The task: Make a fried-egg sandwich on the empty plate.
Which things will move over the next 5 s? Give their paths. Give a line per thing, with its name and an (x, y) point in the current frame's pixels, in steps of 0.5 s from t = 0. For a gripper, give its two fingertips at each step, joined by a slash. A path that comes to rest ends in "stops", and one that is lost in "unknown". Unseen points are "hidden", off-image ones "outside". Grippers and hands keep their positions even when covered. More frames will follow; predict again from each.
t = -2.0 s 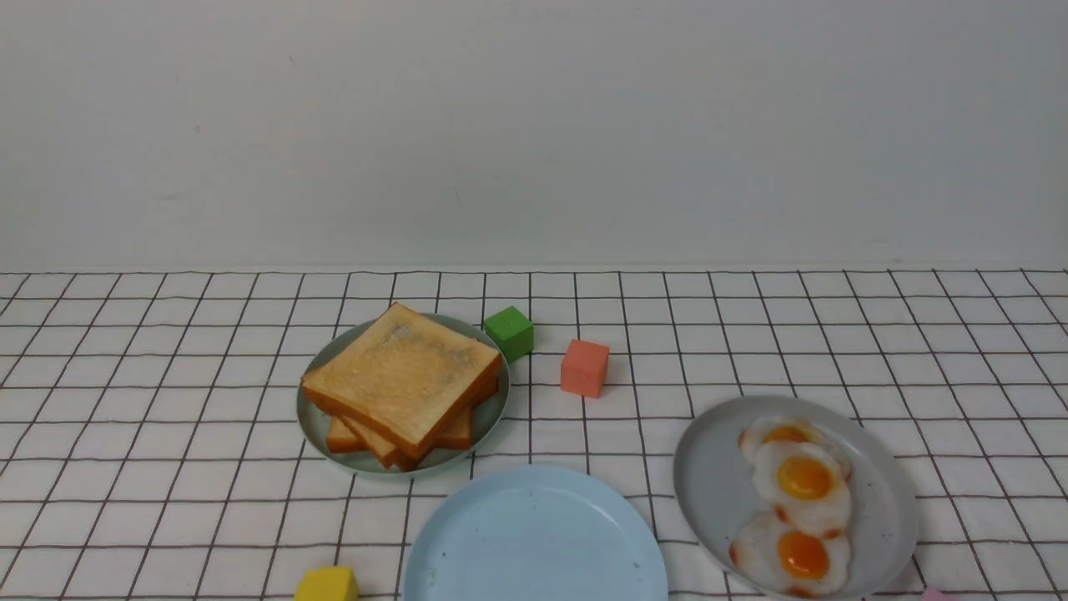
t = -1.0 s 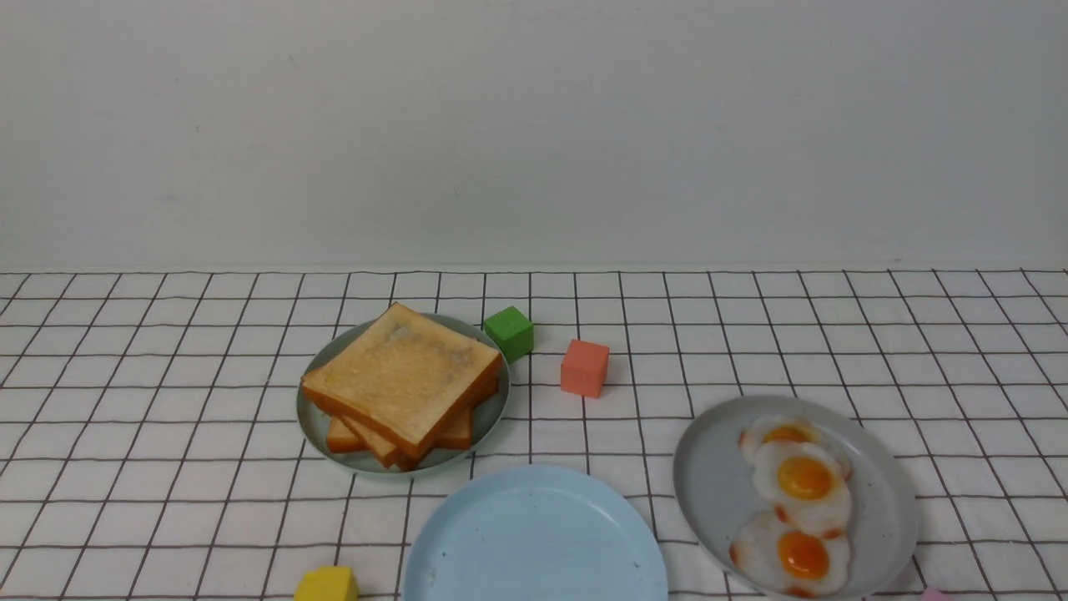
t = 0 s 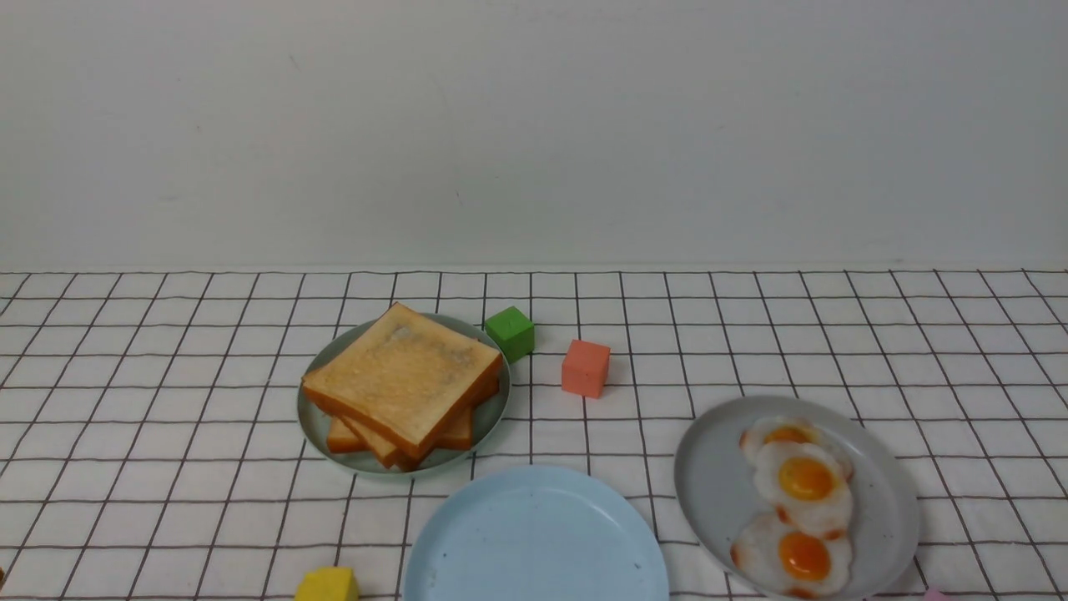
toast slice: (402, 374) (402, 374) (402, 374) (402, 374) (402, 374) (402, 374) (451, 400) (501, 426) (534, 529) (535, 559) (534, 561)
robot's left gripper: outside outside outside (230, 342)/(260, 321) (267, 347)/(312, 331) (306, 399)/(348, 380) (317, 378)/(328, 373) (401, 378)/(410, 380) (459, 498)/(473, 503) (388, 433)/(450, 455) (552, 429)/(574, 458)
robot's right gripper: outside outside outside (944, 340)/(977, 345) (896, 338)/(924, 339) (893, 340)/(920, 341) (892, 343)/(919, 344) (871, 358)/(898, 357) (862, 363)/(889, 360) (856, 382)/(905, 391) (846, 446)/(897, 465)

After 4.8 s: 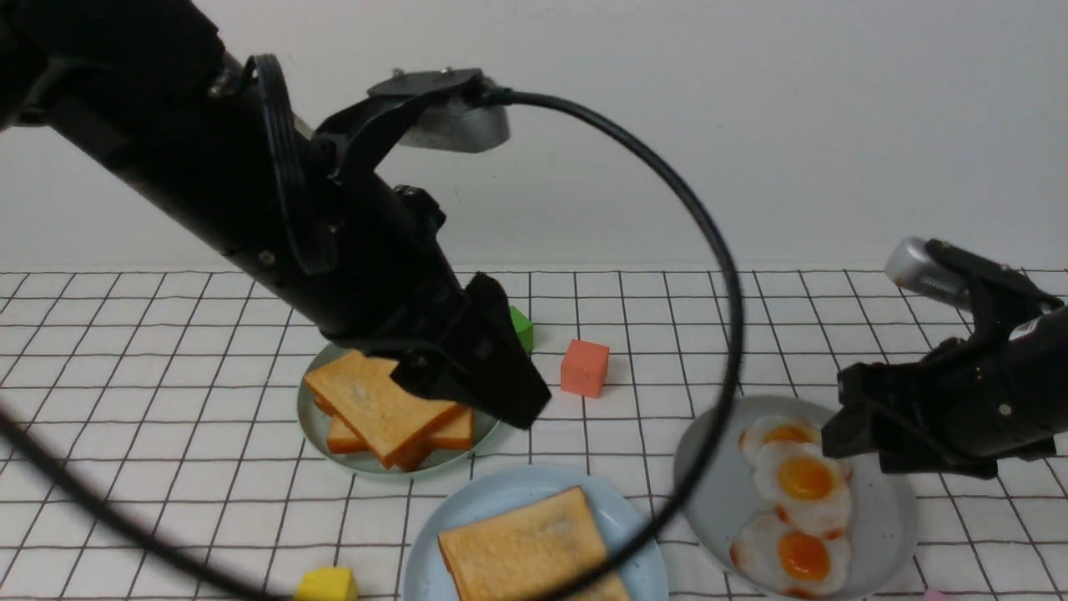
fried egg: (803, 482) (803, 482) (815, 465) (828, 447) (601, 503) (544, 544) (542, 549) (542, 549) (542, 549) (542, 549) hidden
toast slice: (402, 387) hidden hidden (402, 387) (402, 387) (402, 387) (402, 387) (402, 387) (405, 387) (408, 386) (448, 431)
robot's left gripper: (486, 380)/(535, 413) (563, 479)/(563, 479) (560, 473)/(560, 473) (467, 467)/(467, 467) (246, 459)/(246, 459) (274, 501)/(274, 501) (348, 462)/(350, 462) (281, 406)/(285, 404) (301, 389)/(353, 364) (331, 397)/(355, 384) (340, 357)/(344, 355)
robot's right gripper: (824, 445)/(876, 459) (836, 464)/(878, 489) (810, 486)/(836, 507) (852, 445)/(858, 452) (613, 491)/(620, 495) (539, 519)/(591, 526) (725, 389)/(783, 372) (717, 441)/(773, 392) (721, 444)/(775, 392) stops

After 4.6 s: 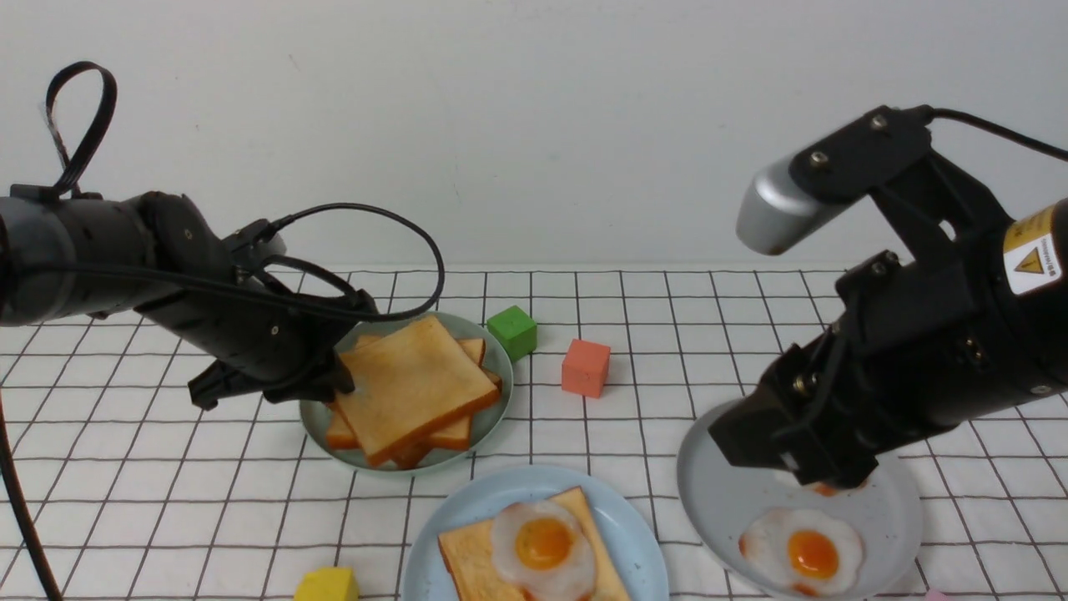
toast slice: (409, 386) (458, 442) (508, 499) (537, 533) stops
robot's left gripper: (338, 390)/(347, 385) (369, 362)/(372, 361) (457, 498)/(463, 495) (423, 545)/(492, 514) (320, 524)/(388, 516) outside outside outside outside outside outside
robot's right gripper: (726, 444)/(780, 391) (727, 443)/(782, 391) (726, 444)/(781, 393) (851, 363)/(851, 363) outside outside stops

